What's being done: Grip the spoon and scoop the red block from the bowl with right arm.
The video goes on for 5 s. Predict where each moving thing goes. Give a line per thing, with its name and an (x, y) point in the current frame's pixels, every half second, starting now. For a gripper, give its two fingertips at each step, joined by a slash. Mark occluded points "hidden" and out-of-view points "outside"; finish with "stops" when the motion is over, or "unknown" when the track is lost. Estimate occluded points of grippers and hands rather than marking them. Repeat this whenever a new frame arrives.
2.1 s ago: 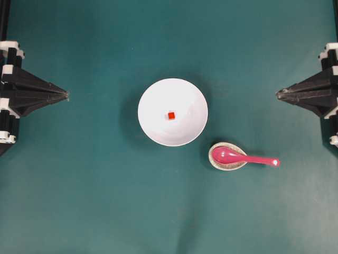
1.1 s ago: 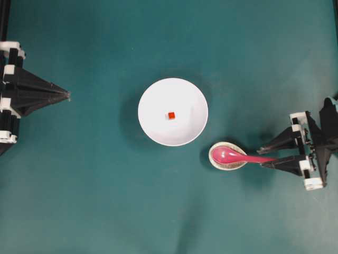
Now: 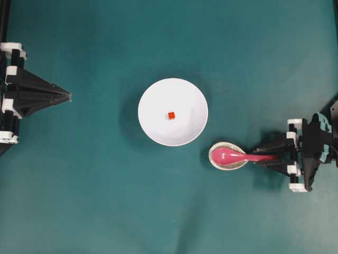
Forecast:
pink spoon: (241, 157) (236, 160) (235, 156) (222, 132) (199, 120) (186, 121) (196, 108) (193, 110) (188, 116) (175, 115) (173, 120)
small red block: (171, 115) (171, 115) (171, 115) (171, 115) (171, 115) (171, 115) (171, 115) (171, 115) (165, 117) (152, 119) (154, 121)
left gripper: (71, 96)/(71, 98) (71, 96)/(71, 98) (71, 96)/(71, 98) (71, 102)/(71, 104) (70, 108)/(70, 110) (70, 112)/(70, 114) stops
right gripper: (253, 151)/(254, 163) (250, 156)/(250, 166) (253, 153)/(251, 163) (244, 131)/(242, 138) (220, 120)/(218, 126) (203, 119)/(201, 125) (209, 105)/(208, 111) (202, 107)/(200, 113) (196, 113)/(194, 119) (184, 111)/(183, 118) (183, 116)/(182, 122)

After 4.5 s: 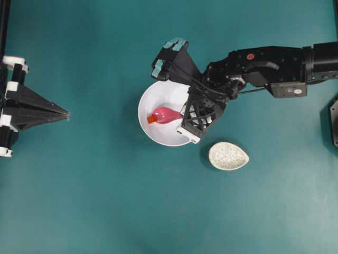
pink spoon: (175, 115) (173, 119) (166, 114) (163, 116) (185, 118) (214, 124) (229, 138) (244, 153) (238, 160) (241, 158) (241, 158)
small red block: (152, 119) (154, 121) (144, 114) hidden hidden (172, 120) stops
right gripper: (184, 111)/(183, 117) (183, 116)/(182, 122) (178, 111)/(176, 117) (175, 110)/(173, 116) (200, 111)/(197, 117) (233, 116)/(230, 122) (247, 130)/(245, 137) (261, 145)/(259, 151) (272, 142)/(270, 153) (255, 143)/(255, 163) (251, 136)/(251, 156)

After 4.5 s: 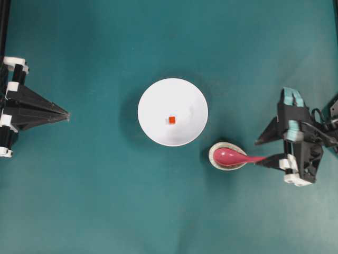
pink spoon: (241, 158) (241, 158) (241, 158) (242, 158) (243, 158) (243, 158) (237, 156) (229, 154) (210, 142) (180, 125) (184, 129)
right gripper: (255, 143)/(255, 164) (251, 137)/(251, 157) (248, 130)/(248, 150) (249, 132)/(249, 151) (257, 145)/(256, 163) (260, 151)/(259, 166) (256, 152)/(255, 165) (252, 152)/(250, 164) (235, 141)/(232, 151) (205, 120)/(202, 127) (201, 124)/(199, 130)

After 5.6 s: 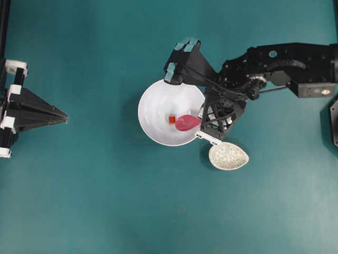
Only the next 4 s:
pink spoon: (195, 121) (189, 119) (174, 114) (173, 112) (177, 111) (180, 110) (188, 109) (194, 107) (196, 106)
small red block: (172, 120) (168, 118) (153, 108) (151, 105) (154, 104) (159, 106) (169, 105) (176, 103) (177, 101)
right gripper: (202, 117)/(201, 124) (196, 115)/(194, 122) (184, 111)/(182, 117) (184, 109)/(182, 116) (188, 109)/(186, 116) (193, 109)/(191, 116) (211, 108)/(207, 116) (222, 106)/(218, 115) (225, 104)/(221, 114)

